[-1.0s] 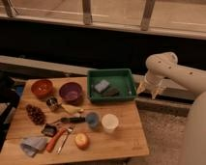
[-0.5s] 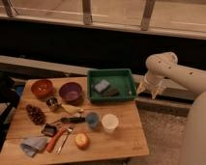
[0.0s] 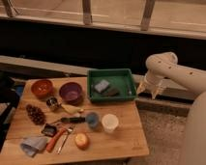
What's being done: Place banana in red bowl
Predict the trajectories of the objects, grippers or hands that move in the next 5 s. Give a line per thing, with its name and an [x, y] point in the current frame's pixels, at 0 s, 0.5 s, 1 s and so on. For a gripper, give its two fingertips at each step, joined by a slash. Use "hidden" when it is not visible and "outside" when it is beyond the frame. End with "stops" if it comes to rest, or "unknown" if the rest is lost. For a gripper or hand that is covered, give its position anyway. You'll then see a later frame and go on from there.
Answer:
robot's right gripper: [139, 92]/[155, 97] [139, 92]/[155, 97] [139, 92]/[155, 97] [129, 93]/[146, 94] [105, 94]/[121, 89] [103, 95]/[118, 90] [92, 99]/[106, 93] [80, 101]/[93, 94] [77, 101]/[90, 94] [67, 109]/[79, 100] [68, 110]/[79, 101]

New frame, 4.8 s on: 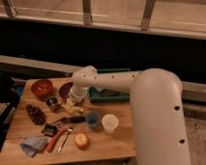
yellow banana: [72, 109] [72, 109] [72, 109] [74, 100] [74, 91] [64, 82] [56, 80] [50, 81] [45, 82] [43, 84] [43, 85]
robot's right gripper: [68, 109]/[79, 100] [68, 112]/[79, 103] [72, 110]/[75, 108] [73, 104]/[74, 103] [75, 87]/[76, 87] [66, 79]/[67, 78] [54, 76]/[54, 75] [54, 78]/[55, 77] [47, 79]/[48, 78] [41, 85]/[49, 77] [39, 87]/[50, 75]

